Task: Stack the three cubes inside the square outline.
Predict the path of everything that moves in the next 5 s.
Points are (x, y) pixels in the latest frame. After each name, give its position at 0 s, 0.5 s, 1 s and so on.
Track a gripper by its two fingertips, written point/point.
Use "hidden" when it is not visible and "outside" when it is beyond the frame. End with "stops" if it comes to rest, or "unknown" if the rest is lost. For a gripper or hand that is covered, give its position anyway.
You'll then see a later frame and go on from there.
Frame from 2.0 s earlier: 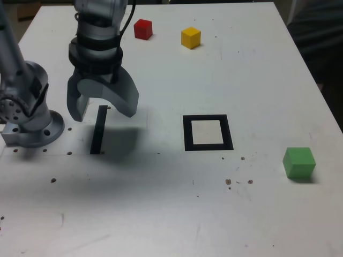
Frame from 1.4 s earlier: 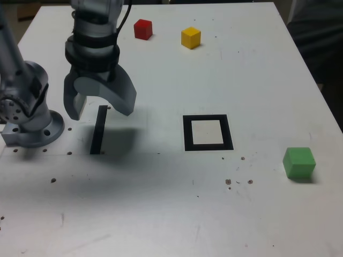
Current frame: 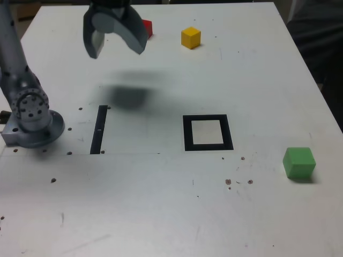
red cube: (143, 29) (143, 29) (143, 29) (143, 29) (143, 29) (143, 30) (141, 30) (144, 31) (151, 24) (156, 40) (161, 56)
gripper: (142, 65)/(100, 55) (147, 38)/(108, 31) (154, 23)/(119, 15) (159, 27)/(127, 16) (160, 37)/(132, 26) (150, 39)/(134, 33) (146, 39)/(136, 35) (150, 40)/(140, 36) (158, 33)/(147, 31) (158, 44)/(145, 41) (164, 66)/(150, 62)

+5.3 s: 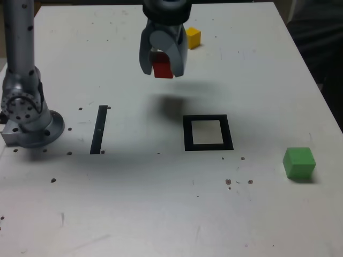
red cube: (163, 65) (177, 84) (191, 103) (202, 118) (204, 121) (206, 123) stops
gripper: (170, 76)/(155, 73) (180, 98)/(165, 95) (198, 119)/(182, 116) (208, 129)/(192, 127) (212, 132)/(194, 129) (237, 133)/(193, 127) (226, 117)/(182, 113) (204, 91)/(162, 88) (202, 57)/(163, 59) (198, 37)/(163, 41) (204, 32)/(173, 38)

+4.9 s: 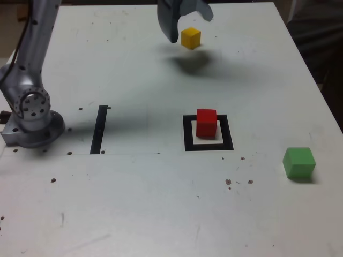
yellow cube: (191, 38) (191, 38) (191, 38) (190, 38) (189, 40) (185, 42) (185, 46) (184, 49) (184, 53) (186, 73) (194, 86)
gripper: (203, 33)/(171, 39) (209, 34)/(181, 41) (203, 42)/(179, 47) (195, 46)/(182, 49) (190, 46)/(182, 48) (187, 48)/(179, 49) (185, 45)/(175, 46) (190, 51)/(178, 52) (190, 63)/(177, 64) (194, 85)/(179, 84) (202, 97)/(187, 96)

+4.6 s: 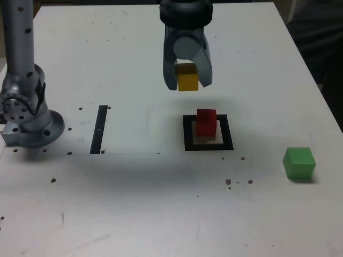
yellow cube: (187, 77) (196, 88) (201, 98) (205, 105) stops
gripper: (195, 88)/(181, 87) (204, 99)/(189, 98) (209, 111)/(194, 110) (217, 117)/(198, 116) (241, 117)/(193, 114) (236, 101)/(187, 100) (256, 79)/(203, 76) (283, 93)/(228, 85) (316, 126)/(260, 107) (311, 147)/(270, 114) (311, 159)/(277, 121)

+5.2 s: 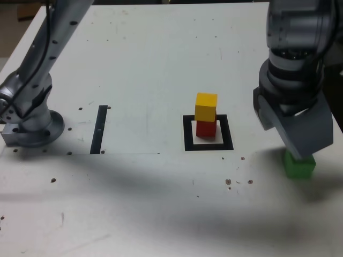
green cube: (299, 163) (299, 163) hidden hidden hidden hidden hidden (215, 86) (206, 85) (207, 87) (207, 89)
gripper: (309, 167)/(278, 128) (308, 189)/(281, 148) (304, 190)/(282, 154) (293, 179)/(283, 160) (292, 177)/(282, 160) (273, 144)/(261, 128) (246, 110)/(229, 98) (221, 100)/(201, 94) (215, 97)/(195, 93) (232, 108)/(195, 101) (239, 101)/(188, 93)

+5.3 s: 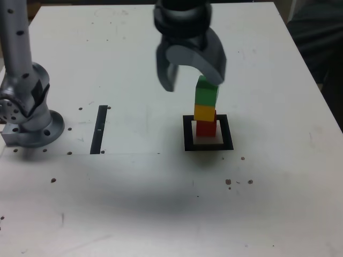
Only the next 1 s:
gripper: (224, 89)/(174, 84) (167, 92)/(118, 88) (137, 116)/(89, 112)

